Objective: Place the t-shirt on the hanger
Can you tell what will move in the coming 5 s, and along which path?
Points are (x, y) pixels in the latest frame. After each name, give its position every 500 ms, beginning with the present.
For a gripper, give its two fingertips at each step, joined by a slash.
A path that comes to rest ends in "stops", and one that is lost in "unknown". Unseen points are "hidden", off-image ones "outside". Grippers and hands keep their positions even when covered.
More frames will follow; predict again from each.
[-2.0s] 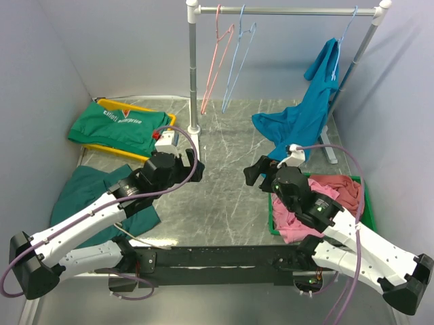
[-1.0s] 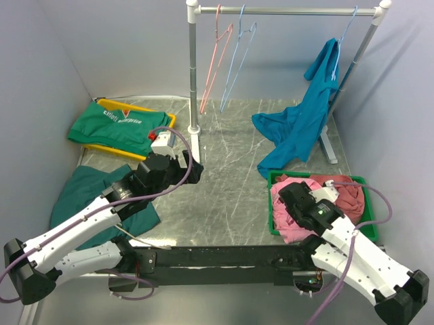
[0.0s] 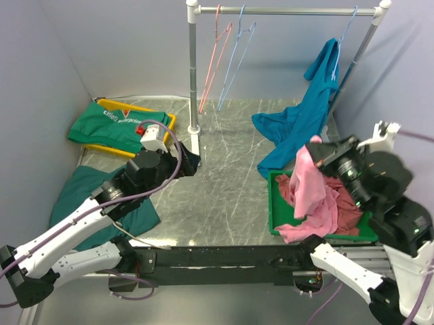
pink t-shirt: (311, 197) (266, 186) (230, 194) (226, 210) (228, 211) (231, 210) (233, 193) (230, 192) (230, 209) (232, 213) (232, 213)
robot's left gripper: (177, 159)/(199, 157) (171, 151)/(193, 149) (169, 156)/(191, 154) (198, 183)/(209, 184) (199, 193)/(207, 194) (207, 196)/(207, 196) (178, 151)/(178, 151) (161, 129)/(163, 128) (207, 172)/(217, 173) (213, 183)/(223, 185) (210, 184)/(220, 186)
robot's right gripper: (307, 142)/(307, 142) (298, 59)/(298, 59) (230, 176)/(230, 176) (249, 220)/(249, 220) (261, 215)/(261, 215) (267, 202)/(267, 202) (257, 150)/(257, 150) (244, 127)/(244, 127) (251, 238)/(251, 238) (250, 243)/(250, 243) (250, 242)/(250, 242)

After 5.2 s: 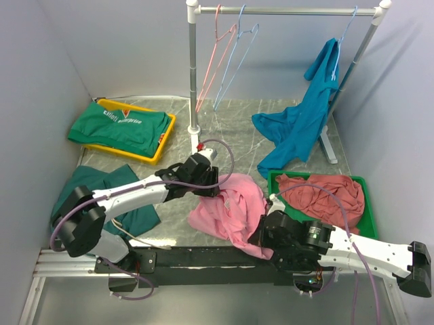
pink t-shirt: (232, 213) (232, 205) (233, 198) (222, 167) (216, 160) (222, 199) stops
robot's left gripper: (209, 189)/(219, 191) (215, 191)/(215, 191) (185, 152)/(185, 152) (121, 73)/(121, 73) (167, 131)/(167, 131) (186, 194)/(186, 194) (193, 183)/(193, 183) (194, 182)/(194, 182) stops
robot's right gripper: (250, 241)/(250, 241) (251, 233)/(251, 233) (259, 183)/(259, 183) (291, 82)/(291, 82) (261, 146)/(261, 146) (239, 177)/(263, 178) (220, 85)/(245, 92) (218, 72)/(237, 79) (233, 85)/(243, 88) (251, 78)/(256, 79) (242, 74)/(248, 74)

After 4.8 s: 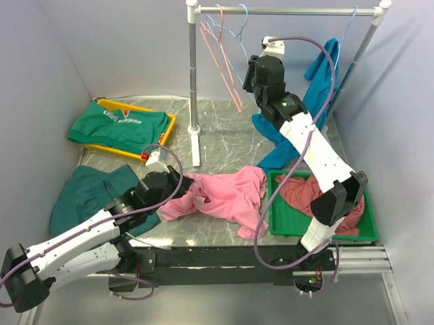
light blue wire hanger: (237, 57) (244, 59) (247, 50) (256, 54) (264, 96) (262, 159) (247, 196) (239, 204) (236, 197) (225, 194) (210, 192)
robot's left gripper: (192, 180)/(192, 180) (191, 179)/(191, 179) (190, 180)/(190, 180) (191, 179)/(191, 179) (189, 174)/(189, 174) (182, 178)/(182, 178) (179, 178)/(179, 178) (181, 174)/(181, 174) (180, 175)/(180, 175) (180, 171)/(180, 171) (186, 165)/(186, 165)
robot's right gripper: (247, 74)/(253, 75) (241, 75)/(244, 75) (245, 61)/(245, 61) (254, 65)/(254, 65) (264, 80)/(264, 80) (265, 177)/(265, 177) (260, 217)/(260, 217) (250, 214)/(250, 214) (250, 206)/(250, 206) (243, 205)/(243, 205) (219, 201)/(219, 201)

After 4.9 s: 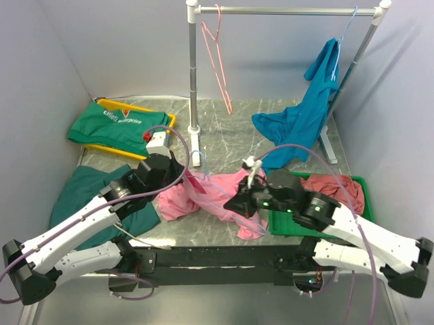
light blue wire hanger: (214, 194) (200, 188) (192, 189) (188, 188) (189, 188) (190, 188) (185, 190) stops
robot's left gripper: (183, 167)/(183, 167) (186, 165)/(186, 165) (174, 170)/(185, 172) (182, 167)/(193, 169) (185, 166)/(186, 166) (181, 165)/(181, 165) (176, 166)/(176, 166) (173, 168)/(174, 168) stops
robot's right gripper: (224, 205)/(224, 205) (204, 198)/(204, 198) (200, 199)/(200, 199) (197, 199)/(197, 199) (197, 200)/(197, 200) (216, 181)/(228, 175) (222, 191)/(228, 191) (196, 198)/(205, 196) (187, 202)/(200, 199) (205, 207)/(205, 207) (213, 212)/(213, 212)

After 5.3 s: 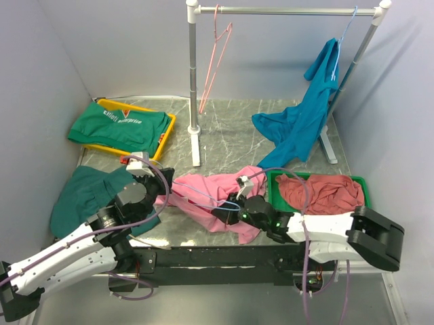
pink t-shirt: (218, 200) (218, 200) (217, 199) (216, 197) (213, 188) (206, 178) (199, 169) (193, 167) (198, 188) (200, 190) (204, 192)
light blue wire hanger: (184, 190) (182, 187) (181, 184) (181, 182) (178, 178) (176, 167) (171, 153) (169, 139) (191, 168) (197, 170) (206, 172)
robot's left gripper: (172, 168)/(172, 168) (169, 168)/(170, 168) (164, 165)/(164, 165) (160, 164)/(160, 164) (161, 158)/(162, 158) (163, 135)/(163, 135) (159, 133)/(160, 133) (153, 100)/(153, 100) (186, 135)/(186, 136) (196, 137)/(197, 138) (204, 140)/(204, 140)
robot's right gripper: (212, 211)/(213, 210) (217, 197)/(217, 197) (233, 187)/(233, 187) (244, 182)/(244, 182) (227, 155)/(227, 155) (197, 122)/(197, 122) (197, 126)/(197, 126) (206, 124)/(224, 114) (232, 177)/(248, 158) (226, 187)/(229, 183) (228, 192)/(232, 188)

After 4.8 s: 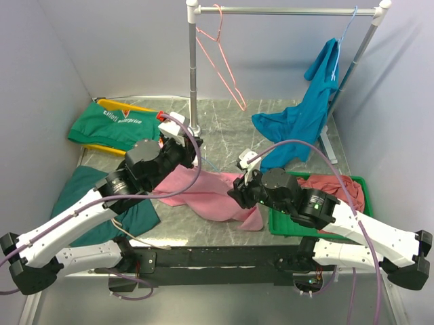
pink t-shirt: (203, 191) (205, 193) (212, 190) (229, 178) (248, 154) (268, 118) (272, 112) (267, 118) stops
light blue wire hanger: (203, 171) (210, 174) (231, 169) (264, 153) (286, 114) (305, 62) (301, 56) (289, 65) stops
robot's left gripper: (201, 139)/(202, 140) (207, 141)/(210, 143) (194, 131)/(218, 142) (181, 126)/(207, 135) (173, 125)/(198, 134) (171, 123)/(196, 133) (173, 122)/(198, 133) (171, 122)/(196, 133) (174, 126)/(199, 137) (179, 136)/(203, 143) (186, 167)/(209, 169)
robot's right gripper: (228, 192)/(233, 186) (230, 195)/(230, 195) (247, 200)/(247, 200) (266, 186)/(266, 186) (276, 138)/(276, 138) (291, 94)/(291, 94) (292, 83)/(292, 83) (283, 91)/(283, 91) (274, 91)/(296, 96) (248, 129)/(271, 124) (221, 184)/(241, 177)

